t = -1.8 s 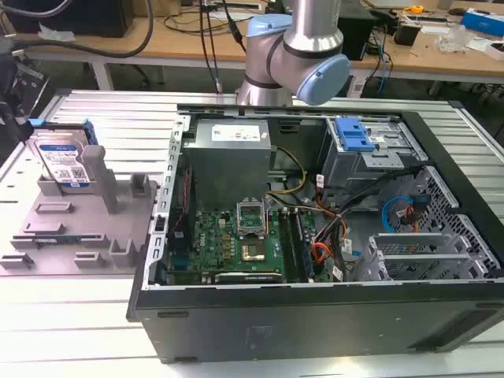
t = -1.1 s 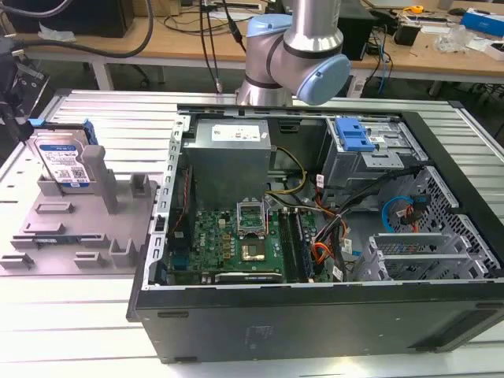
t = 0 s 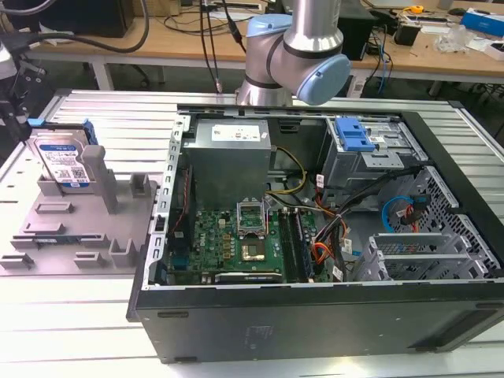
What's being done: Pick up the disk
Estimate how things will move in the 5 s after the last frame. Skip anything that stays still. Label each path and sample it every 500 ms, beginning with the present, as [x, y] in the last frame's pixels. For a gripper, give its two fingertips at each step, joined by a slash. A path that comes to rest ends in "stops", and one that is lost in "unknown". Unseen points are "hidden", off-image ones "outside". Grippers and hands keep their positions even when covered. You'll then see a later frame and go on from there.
black robot gripper: [25, 140]/[17, 136] [29, 138]/[13, 138] [35, 135]/[8, 142] [43, 130]/[2, 146] [43, 130]/[3, 148] [42, 130]/[5, 150] [42, 130]/[8, 152] [40, 130]/[10, 153] [40, 130]/[14, 154] [39, 131]/[18, 155] [39, 131]/[21, 156]

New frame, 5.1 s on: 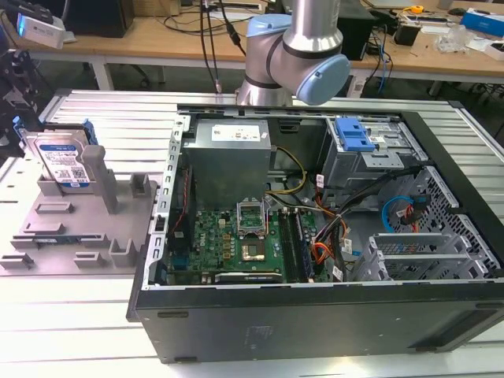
black robot gripper: [39, 132]/[21, 156] [45, 116]/[26, 138] [48, 107]/[29, 128] [47, 108]/[28, 129] [46, 109]/[27, 129] [45, 110]/[26, 130] [45, 111]/[26, 132] [46, 115]/[28, 135] [47, 118]/[30, 138] [48, 121]/[32, 140] [50, 124]/[34, 143]

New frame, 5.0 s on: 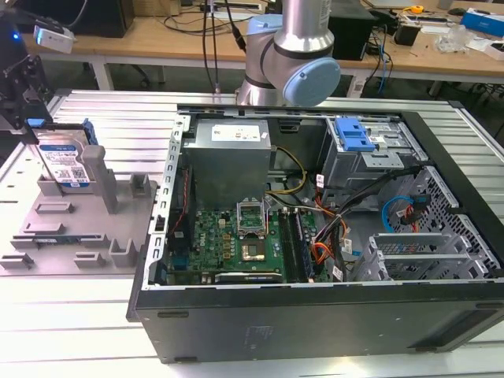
hard disk in blue caddy: [63, 155] [63, 155] [63, 155] [63, 155] [63, 155] [64, 155] [64, 155] [61, 150] [57, 141] [51, 127] [44, 109]
black robot gripper: [50, 124]/[34, 143] [48, 128]/[36, 144] [46, 133]/[38, 145] [45, 136]/[39, 146] [44, 137]/[40, 147] [45, 138]/[41, 147] [45, 138]/[41, 147] [41, 132]/[37, 141] [35, 121]/[31, 131] [27, 104]/[24, 114] [17, 83]/[15, 92]

